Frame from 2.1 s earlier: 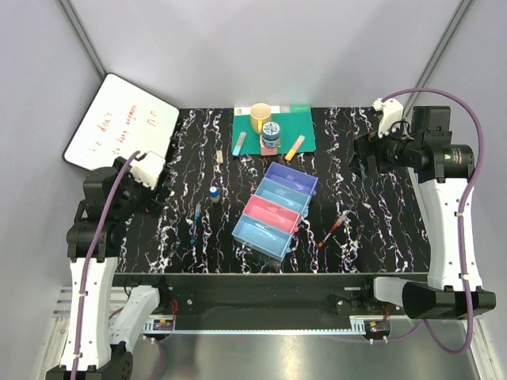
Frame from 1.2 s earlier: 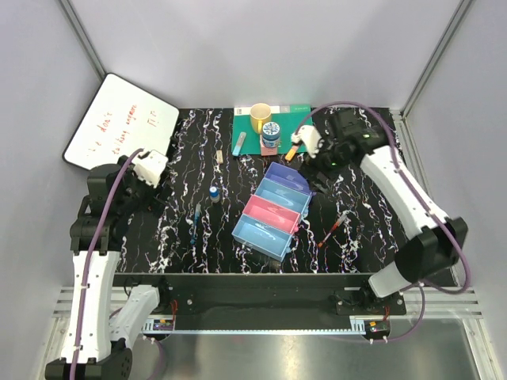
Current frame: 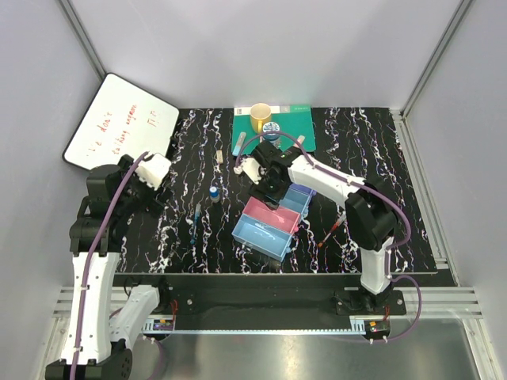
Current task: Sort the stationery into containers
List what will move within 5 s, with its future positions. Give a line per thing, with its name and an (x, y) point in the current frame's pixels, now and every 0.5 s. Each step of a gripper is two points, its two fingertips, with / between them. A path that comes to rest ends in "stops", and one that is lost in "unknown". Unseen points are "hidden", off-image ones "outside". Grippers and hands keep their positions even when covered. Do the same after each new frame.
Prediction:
four-compartment organizer tray: (276, 211) (276, 209) (276, 210) (278, 196) (275, 196) stops
robot's left gripper: (136, 175)/(164, 195) (135, 174)/(163, 194) (136, 173)/(162, 194) (135, 162)/(162, 184) (135, 157)/(162, 178) (136, 156)/(162, 177) (138, 153)/(164, 175) (140, 152)/(166, 175) (153, 151)/(177, 172) (162, 145)/(186, 166) (161, 145)/(185, 166)
robot's right gripper: (272, 208)/(279, 194) (276, 204)/(276, 203) (278, 202)/(278, 202) (280, 189)/(280, 189) (273, 191)/(273, 191) (271, 192)/(271, 192) (268, 194)/(273, 194) (265, 189)/(280, 187) (285, 125)/(302, 123) (266, 128)/(285, 114) (261, 135)/(277, 120)

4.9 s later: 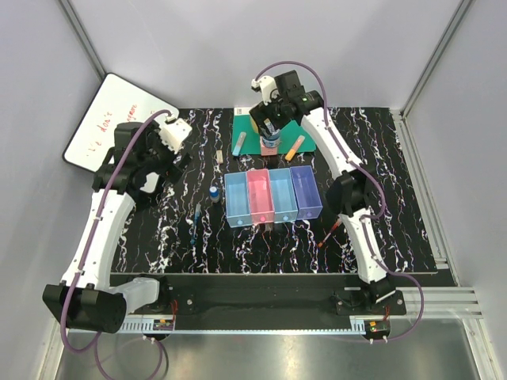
blue jar with patterned lid: (271, 135) (271, 135) (271, 135) (271, 135) (278, 134) (284, 133) (304, 141) (312, 168) (308, 174) (304, 176) (303, 177)
robot's left gripper: (161, 145)/(185, 165) (161, 150)/(185, 170) (159, 150)/(183, 170) (158, 149)/(182, 169) (157, 149)/(181, 169) (157, 149)/(181, 169) (156, 150)/(180, 171) (158, 152)/(181, 173) (162, 156)/(185, 178) stops
robot's right gripper: (261, 134)/(278, 119) (261, 136)/(277, 122) (260, 134)/(277, 120) (263, 134)/(279, 123) (266, 134)/(278, 125) (267, 135)/(279, 126) (296, 139)/(311, 131) (303, 165)/(317, 156) (299, 168)/(313, 160) (295, 171)/(309, 164) (293, 174)/(307, 167)

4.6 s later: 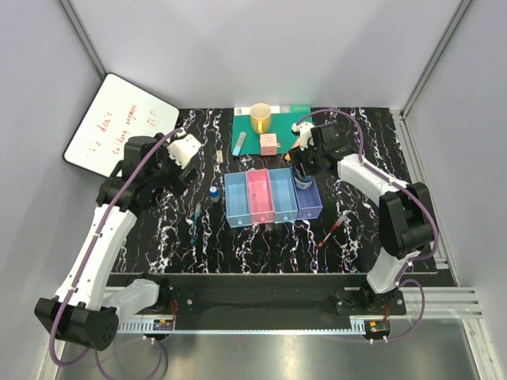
robot's left gripper: (164, 156)/(187, 178) (165, 157)/(187, 179) (165, 156)/(187, 179) (165, 156)/(187, 179) (165, 156)/(187, 179) (180, 156)/(199, 177) (191, 135)/(210, 155) (195, 129)/(212, 149) (195, 126)/(212, 147) (194, 128)/(210, 149) (194, 132)/(211, 152)
robot's right gripper: (295, 173)/(309, 166) (293, 174)/(307, 167) (293, 174)/(307, 167) (292, 175)/(307, 166) (292, 174)/(309, 164) (300, 131)/(318, 125) (298, 145)/(313, 141) (298, 140)/(313, 137) (290, 147)/(304, 145) (292, 148)/(295, 147) (298, 146)/(302, 145)

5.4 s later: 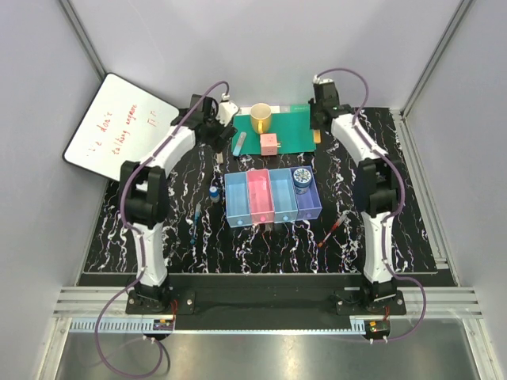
orange highlighter: (315, 129) (310, 117) (309, 115) (309, 116) (309, 116) (309, 116) (309, 116) (309, 116) (295, 134) (264, 169) (263, 189)
light blue highlighter: (238, 144) (238, 144) hidden hidden (238, 144) (241, 144) (242, 144) (232, 143) (232, 124) (228, 129) (225, 129)
robot's left gripper: (206, 130)/(224, 146) (231, 140)/(247, 153) (229, 144)/(246, 154) (228, 153)/(243, 161) (229, 150)/(245, 158) (236, 150)/(245, 155) (239, 151)/(243, 153) (229, 151)/(233, 153) (226, 131)/(231, 133) (220, 140)/(225, 141) (218, 139)/(223, 141)
robot's right gripper: (314, 126)/(318, 125) (307, 110)/(311, 109) (306, 107)/(311, 107) (306, 110)/(310, 110) (306, 109)/(310, 109) (306, 109)/(310, 109) (305, 109)/(310, 109) (305, 109)/(310, 109) (293, 130)/(297, 130) (260, 164)/(264, 163) (260, 186)/(264, 185)

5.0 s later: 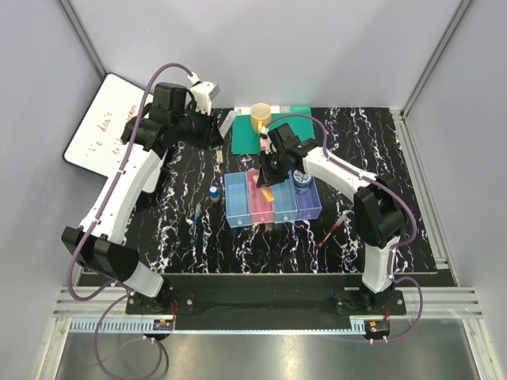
light blue highlighter: (224, 129) (228, 129) (229, 134) (236, 148) (240, 155) (244, 162) (249, 168) (253, 175) (257, 182) (261, 188) (265, 195)
robot's left gripper: (218, 139)/(223, 141) (221, 141)/(226, 142) (222, 144)/(227, 146) (234, 160)/(238, 161) (254, 187)/(259, 187) (253, 196)/(258, 196) (254, 195)/(265, 195) (260, 183)/(274, 184) (247, 154)/(263, 163) (217, 153)/(233, 164) (212, 151)/(228, 164)
robot's right gripper: (260, 186)/(264, 185) (257, 190)/(261, 190) (253, 186)/(262, 185) (278, 162)/(290, 159) (308, 145)/(322, 143) (312, 138)/(327, 136) (313, 141)/(328, 139) (315, 141)/(330, 139) (314, 122)/(327, 120) (313, 128)/(323, 127) (309, 132)/(318, 131)

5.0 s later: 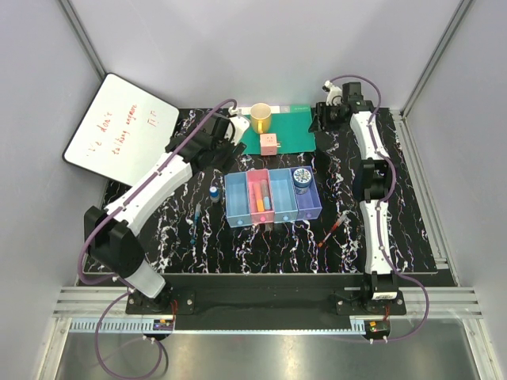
green mat: (273, 130) (280, 130) (287, 130) (294, 130) (301, 130) (308, 131) (315, 131) (322, 131) (329, 131) (336, 131) (343, 131)
yellow mug: (261, 117) (268, 117) (275, 117) (282, 118) (290, 118) (297, 118) (304, 118) (312, 118) (319, 118) (326, 118) (333, 119)
pink cube: (269, 145) (276, 145) (283, 145) (290, 145) (297, 145) (305, 145) (312, 145) (319, 145) (326, 145) (333, 146) (341, 146)
robot's left gripper: (212, 152)/(228, 164) (208, 152)/(225, 164) (207, 146)/(224, 159) (207, 147)/(224, 160) (207, 148)/(224, 160) (206, 148)/(223, 161) (207, 143)/(225, 156) (207, 140)/(225, 153) stops
robot's right gripper: (309, 131)/(318, 131) (306, 131)/(315, 131) (305, 132)/(313, 134) (307, 136)/(310, 137) (308, 137)/(308, 137) (323, 138)/(323, 138) (346, 133)/(346, 133) (361, 134)/(361, 134) (376, 135)/(376, 135) (387, 136)/(387, 136) (388, 134)/(396, 141)

